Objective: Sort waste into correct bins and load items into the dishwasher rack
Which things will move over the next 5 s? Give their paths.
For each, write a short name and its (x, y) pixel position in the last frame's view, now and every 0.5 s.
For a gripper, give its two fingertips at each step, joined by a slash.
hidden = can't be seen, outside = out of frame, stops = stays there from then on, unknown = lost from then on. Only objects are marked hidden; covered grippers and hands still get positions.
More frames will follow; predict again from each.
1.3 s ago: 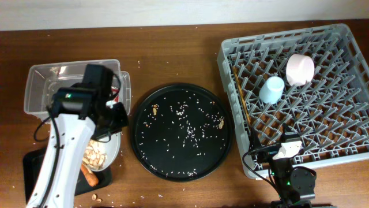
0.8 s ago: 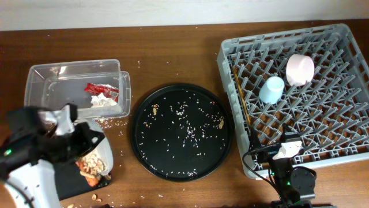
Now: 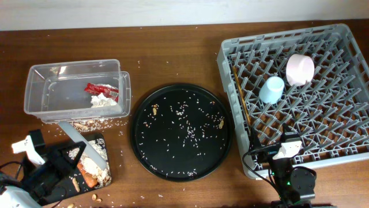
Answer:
grey plate: (82, 145) (82, 140) (120, 75) (170, 66) (220, 70) (245, 78) stops
robot's left gripper: (84, 143)/(84, 143) (81, 142)/(81, 142) (118, 90)/(118, 90) (215, 60)/(215, 60) (232, 63)/(232, 63) (225, 70)/(236, 65) (152, 98)/(176, 95) (86, 129)/(125, 132) (88, 128)/(123, 128) (97, 132)/(129, 132) (99, 132)/(131, 132)

